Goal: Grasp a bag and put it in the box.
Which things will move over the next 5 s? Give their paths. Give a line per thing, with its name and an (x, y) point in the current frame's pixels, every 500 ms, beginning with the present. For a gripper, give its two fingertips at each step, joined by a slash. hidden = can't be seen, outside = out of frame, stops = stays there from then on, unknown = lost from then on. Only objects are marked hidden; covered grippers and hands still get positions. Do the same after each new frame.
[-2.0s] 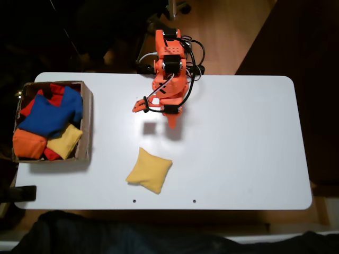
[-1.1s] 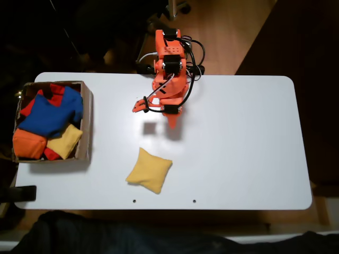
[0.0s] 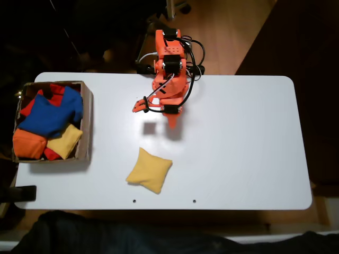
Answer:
gripper: (173, 128)/(173, 128) (173, 128)/(173, 128) (173, 128)/(173, 128) (173, 128)/(173, 128) (173, 128)/(173, 128) (170, 133)/(170, 133) (170, 137)/(170, 137) (167, 143)/(167, 143) (159, 149)/(159, 149) (155, 154)/(154, 154) (153, 155)/(146, 173)

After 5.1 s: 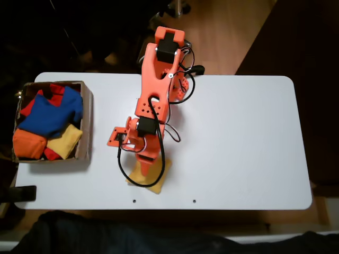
yellow bean bag: (149, 170) (149, 170) (149, 170) (149, 170) (149, 170) (153, 165) (155, 157) (154, 155) (153, 153) (139, 149) (120, 143)
gripper: (153, 155)/(146, 175) (155, 150)/(145, 179) (155, 153)/(145, 182) (157, 155)/(147, 184) (157, 156)/(149, 183) (157, 158)/(155, 168) (158, 153)/(156, 162) (157, 151)/(155, 159) (156, 148)/(154, 156) (145, 143)/(142, 151) (126, 139)/(121, 146)

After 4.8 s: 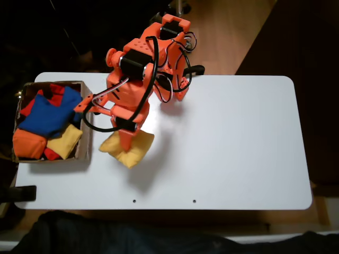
yellow bean bag: (128, 146) (109, 139) (92, 130) (59, 114) (45, 106) (30, 97) (16, 88) (26, 96) (33, 100) stops
gripper: (134, 141)/(129, 149) (116, 136)/(110, 142) (101, 129)/(93, 134) (70, 115)/(59, 117) (49, 104)/(37, 105) (33, 99)/(20, 99) (22, 90)/(9, 89) (31, 92)/(16, 93) (46, 97)/(17, 104) (54, 102)/(16, 116) (56, 101)/(8, 113)

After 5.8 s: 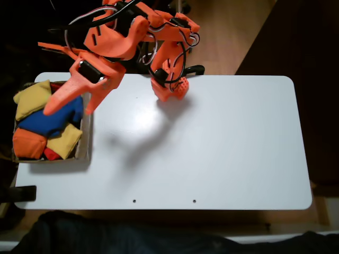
gripper: (87, 112)/(45, 122) (118, 122)/(91, 132) (142, 133)/(135, 139) (168, 136)/(167, 138) (175, 136)/(175, 136) (175, 133)/(175, 133) (174, 129)/(174, 129) (172, 128)/(172, 128) stops

